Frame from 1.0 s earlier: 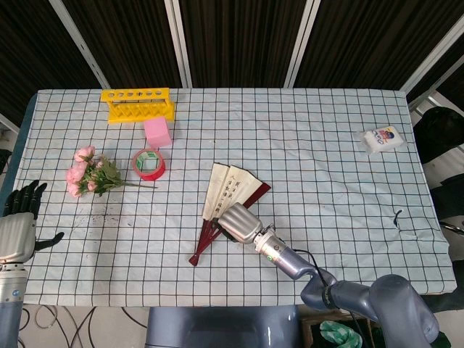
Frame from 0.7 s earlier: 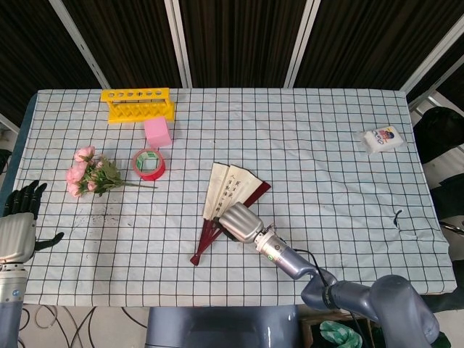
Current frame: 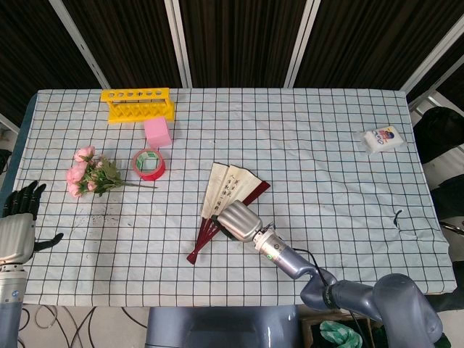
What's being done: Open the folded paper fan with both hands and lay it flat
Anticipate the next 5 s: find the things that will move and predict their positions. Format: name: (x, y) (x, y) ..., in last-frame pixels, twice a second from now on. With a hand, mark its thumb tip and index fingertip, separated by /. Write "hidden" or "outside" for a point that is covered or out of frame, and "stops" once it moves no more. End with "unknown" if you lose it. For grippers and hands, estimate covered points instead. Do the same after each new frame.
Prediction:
paper folding fan with dark red ribs: (226, 199) (224, 192) (216, 181) (209, 163) (206, 155) (205, 154) (205, 155) (209, 154) (224, 152) (242, 148) (254, 145)
left robot hand: (62, 234)/(45, 184) (67, 232)/(52, 181) (99, 212)/(95, 164) (139, 207)/(140, 164) (166, 201)/(166, 165) (189, 194)/(176, 171) (200, 185)/(181, 172) (182, 179)/(176, 168) (164, 176)/(165, 167) (161, 167)/(163, 159) (172, 152)/(174, 144)
right robot hand: (216, 223)/(213, 217) (210, 207)/(208, 199) (199, 181)/(195, 178) (198, 164)/(195, 159) (196, 153)/(195, 146) (195, 150)/(194, 142) (196, 149)/(194, 142) (210, 145)/(209, 136) (245, 142)/(244, 133) (278, 139)/(276, 131) (295, 138)/(293, 130)

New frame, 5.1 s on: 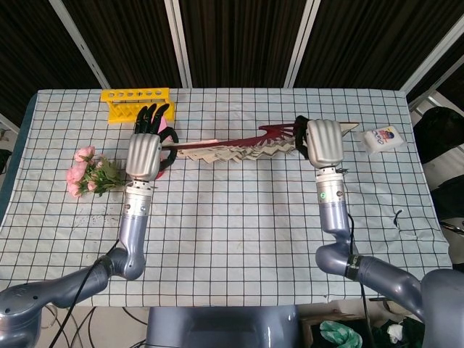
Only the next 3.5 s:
paper folding fan with dark red ribs: (257, 144) (262, 146) (256, 151) (243, 166) (228, 186) (218, 199) (215, 203) (215, 203)
left robot hand: (174, 149)/(176, 141) (180, 152)/(183, 142) (183, 156)/(187, 147) (181, 168)/(185, 158) (175, 187)/(180, 173) (166, 207)/(172, 172) (128, 219)/(132, 172) (79, 236)/(73, 185)
right robot hand: (297, 138)/(296, 130) (302, 143)/(300, 135) (299, 152)/(295, 139) (303, 167)/(297, 141) (313, 187)/(306, 142) (316, 202)/(311, 153) (321, 216)/(316, 166) (353, 237)/(357, 184)

